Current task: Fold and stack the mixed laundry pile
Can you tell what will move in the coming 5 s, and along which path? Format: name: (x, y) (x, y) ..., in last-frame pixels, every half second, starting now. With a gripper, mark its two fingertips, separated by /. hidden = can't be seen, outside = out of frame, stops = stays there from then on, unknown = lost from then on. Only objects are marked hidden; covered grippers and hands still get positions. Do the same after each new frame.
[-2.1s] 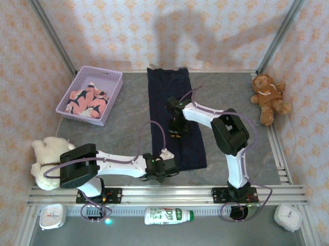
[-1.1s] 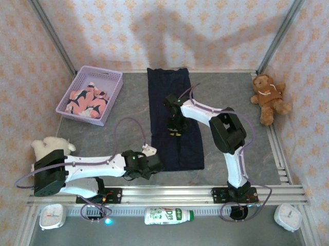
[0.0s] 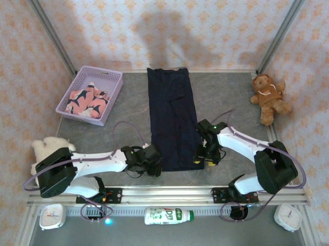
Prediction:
navy blue shirt: (174, 122) (174, 122) (174, 122) (173, 119) (172, 116) (172, 106) (172, 101) (172, 100) (173, 103) (173, 109) (173, 113)
robot's left gripper: (146, 167)/(155, 169) (147, 167)/(155, 170) (147, 163)/(156, 165) (151, 164)/(154, 165) (155, 159)/(155, 159) (154, 125)/(154, 125) (153, 103)/(155, 103) (146, 103)/(157, 102) (150, 124)/(157, 124) (140, 139)/(155, 137) (138, 142)/(151, 137)
robot's right gripper: (203, 157)/(214, 159) (202, 161)/(210, 163) (204, 161)/(209, 162) (202, 159)/(203, 159) (202, 151)/(202, 151) (196, 121)/(196, 121) (192, 94)/(195, 96) (196, 96)/(202, 100) (197, 116)/(200, 119) (203, 130)/(210, 134) (199, 137)/(208, 142)

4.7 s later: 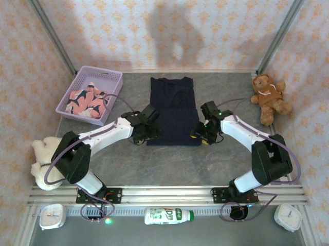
navy blue shirt: (173, 113) (173, 112) (173, 113) (174, 121) (173, 112) (172, 105) (173, 102) (173, 102) (178, 105) (183, 108) (189, 111)
robot's left gripper: (137, 137)/(152, 135) (141, 142)/(153, 137) (147, 139)/(147, 139) (143, 149)/(143, 149) (143, 121)/(143, 121) (146, 90)/(146, 90) (138, 94)/(149, 90) (152, 106)/(158, 104) (155, 106)/(161, 105) (146, 94)/(163, 91) (119, 100)/(137, 95)
robot's right gripper: (201, 133)/(209, 138) (197, 135)/(205, 140) (201, 135)/(201, 135) (206, 147)/(206, 147) (203, 118)/(203, 118) (199, 88)/(200, 90) (196, 80)/(203, 86) (194, 94)/(196, 96) (197, 121)/(199, 123) (182, 98)/(192, 103) (188, 104)/(200, 107)

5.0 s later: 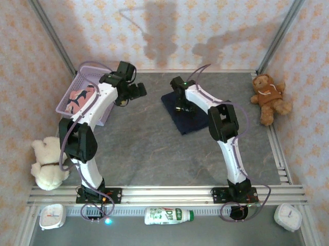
navy blue shirt: (189, 111) (229, 105) stops
pink shark-print shorts: (87, 102) (87, 102) (87, 102) (87, 102) (106, 99) (124, 97) (137, 113) (141, 138) (147, 135) (161, 125) (165, 118)
robot's left gripper: (119, 100)/(137, 95) (111, 107)/(130, 101) (96, 96)/(114, 89) (84, 101)/(98, 96) (82, 86)/(82, 85) (83, 35)/(83, 35) (134, 82)/(153, 78) (122, 127)/(140, 122) (112, 157)/(128, 152) (124, 141)/(124, 141) (137, 109)/(137, 109)
robot's right gripper: (187, 104)/(199, 107) (228, 100)/(239, 106) (229, 95)/(243, 103) (214, 85)/(229, 94) (212, 81)/(228, 90) (217, 81)/(234, 91) (218, 95)/(235, 105) (199, 114)/(212, 120) (188, 132)/(196, 134) (211, 121)/(211, 121) (224, 126)/(224, 127)

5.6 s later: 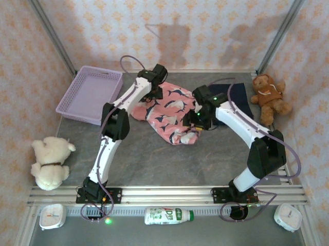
pink shark-print shorts: (166, 110) (165, 109) (163, 105) (169, 104) (174, 103) (177, 102) (174, 95) (168, 81) (165, 84) (168, 109) (170, 120)
robot's left gripper: (140, 96)/(152, 97) (134, 118)/(148, 117) (152, 126)/(160, 126) (153, 96)/(154, 96) (133, 114)/(144, 117) (154, 130)/(166, 132) (156, 121)/(157, 122) (139, 51)/(140, 51) (127, 59)/(127, 59) (139, 54)/(139, 54) (136, 88)/(153, 85)
robot's right gripper: (192, 121)/(203, 123) (203, 115)/(213, 120) (201, 110)/(202, 111) (199, 108)/(200, 108) (204, 122)/(214, 127) (202, 125)/(209, 129) (205, 113)/(205, 113) (216, 33)/(216, 34) (211, 64)/(212, 64) (204, 67)/(204, 67) (211, 81)/(217, 86)

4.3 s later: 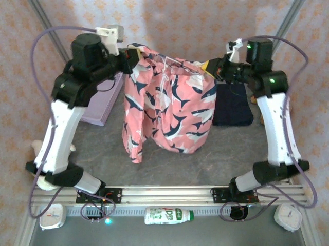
pink shark-print shorts: (167, 103) (170, 120) (170, 120) (170, 120) (164, 119) (162, 119) (161, 118) (162, 117) (165, 115) (167, 116) (167, 122)
robot's left gripper: (130, 53)/(131, 53) (138, 79)/(155, 77) (146, 101)/(164, 99) (155, 120)/(162, 120) (114, 95)/(118, 95) (140, 103)/(147, 104) (136, 125)/(143, 124) (134, 104)/(142, 105) (133, 101)/(146, 103) (127, 129)/(142, 128) (116, 146)/(134, 141)
robot's right gripper: (211, 63)/(211, 63) (207, 75)/(213, 82) (205, 107)/(210, 111) (204, 119)/(206, 120) (207, 125)/(209, 126) (206, 110)/(209, 111) (201, 106)/(204, 107) (203, 128)/(206, 130) (203, 114)/(207, 116) (205, 130)/(210, 133) (212, 136)/(225, 143)

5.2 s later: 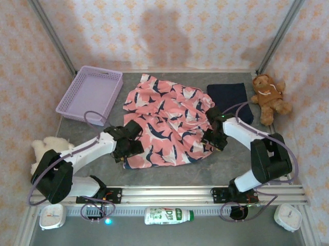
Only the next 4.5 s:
pink shark-print shorts: (167, 125) (166, 124) (166, 117) (167, 106) (166, 101) (166, 102) (165, 103) (163, 107) (163, 125) (170, 134)
robot's left gripper: (118, 156)/(134, 151) (121, 163)/(124, 162) (112, 138)/(112, 138) (113, 95)/(113, 95) (132, 69)/(142, 68) (125, 76)/(140, 72) (142, 98)/(146, 97) (133, 105)/(136, 105) (117, 133)/(121, 133) (119, 112)/(134, 110)
robot's right gripper: (213, 139)/(223, 144) (217, 141)/(217, 141) (219, 141)/(219, 141) (217, 121)/(217, 121) (217, 96)/(221, 104) (214, 87)/(219, 95) (194, 98)/(198, 101) (195, 100)/(199, 103) (194, 119)/(200, 122) (196, 117)/(206, 122)

